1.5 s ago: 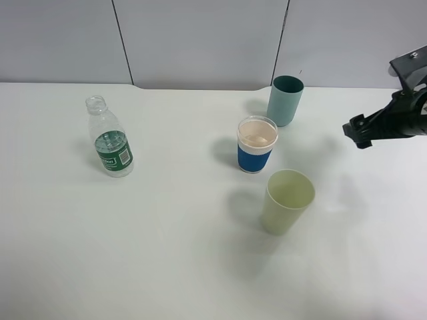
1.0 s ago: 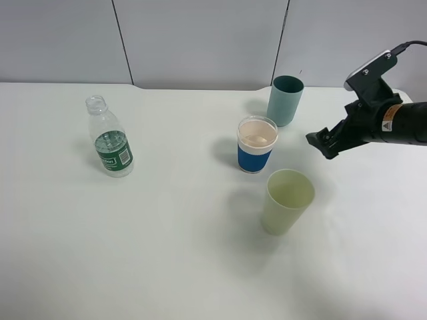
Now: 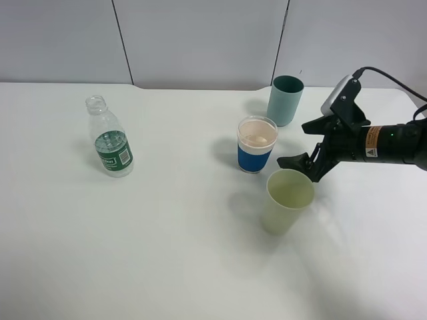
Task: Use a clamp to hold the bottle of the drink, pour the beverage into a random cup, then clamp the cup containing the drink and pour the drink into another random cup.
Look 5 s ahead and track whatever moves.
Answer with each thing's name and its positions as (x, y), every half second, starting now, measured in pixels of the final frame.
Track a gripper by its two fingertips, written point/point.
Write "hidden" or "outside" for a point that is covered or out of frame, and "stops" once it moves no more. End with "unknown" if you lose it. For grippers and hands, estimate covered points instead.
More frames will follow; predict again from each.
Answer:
clear cup with blue sleeve: (256, 145) (256, 145) (256, 145) (256, 145) (256, 145) (256, 145) (254, 140) (256, 127) (258, 112) (259, 92) (259, 71)
black robot gripper: (278, 161)/(302, 127) (271, 167)/(292, 132) (265, 173)/(281, 137) (260, 168)/(272, 132) (249, 168)/(261, 130) (238, 168)/(251, 131) (239, 159)/(249, 135) (241, 146)/(249, 123) (243, 132)/(251, 108) (242, 114)/(250, 89) (241, 95)/(250, 70)

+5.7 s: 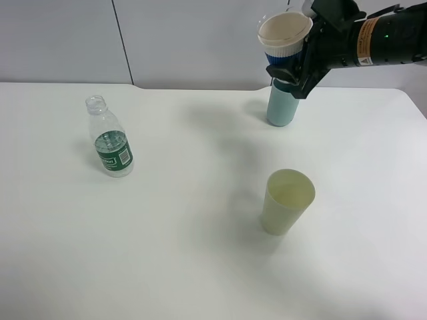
clear cup with blue sleeve: (285, 44) (301, 43) (321, 43) (340, 47) (341, 45) (327, 43) (320, 40) (318, 40) (315, 43) (317, 44) (319, 44)
black robot gripper: (266, 69)/(277, 45) (284, 69)/(295, 46) (304, 67)/(315, 46) (324, 69)/(334, 48) (328, 67)/(336, 45) (317, 64)/(324, 41) (314, 62)/(319, 38) (315, 63)/(318, 37) (311, 67)/(314, 39) (314, 68)/(316, 39) (317, 68)/(318, 38)

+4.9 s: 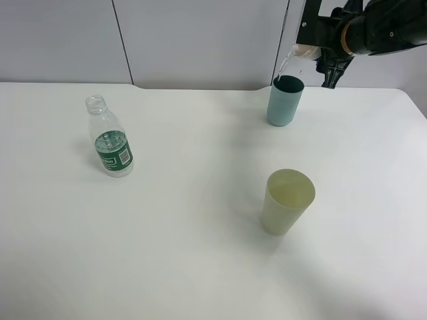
clear cup with blue sleeve: (318, 44) (321, 44) (322, 44) (323, 43) (322, 43) (322, 43) (321, 43) (322, 43) (320, 42) (301, 16) (248, 2)
black robot gripper: (316, 68)/(318, 39) (321, 69)/(320, 38) (323, 69)/(321, 38) (325, 69)/(323, 37) (326, 69)/(323, 37) (328, 69)/(322, 37) (330, 69)/(322, 36) (334, 68)/(322, 36) (324, 68)/(320, 37) (293, 38)/(300, 12) (229, 6)/(244, 1)

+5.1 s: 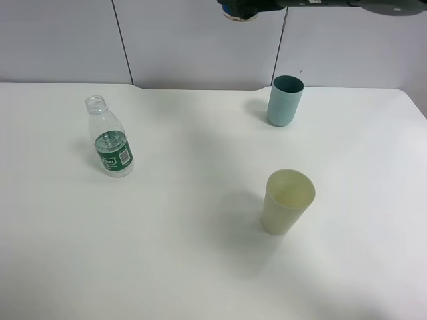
clear cup with blue sleeve: (239, 1) (221, 38) (203, 74) (192, 106) (191, 125) (191, 129) (192, 132) stops
black robot gripper: (218, 1)/(234, 0) (202, 44)/(216, 35) (187, 86)/(199, 70) (180, 125)/(189, 103) (180, 143)/(188, 121) (179, 146)/(188, 125) (173, 144)/(190, 113) (175, 103)/(197, 74) (202, 45)/(218, 28) (233, 13)/(239, 7) outside

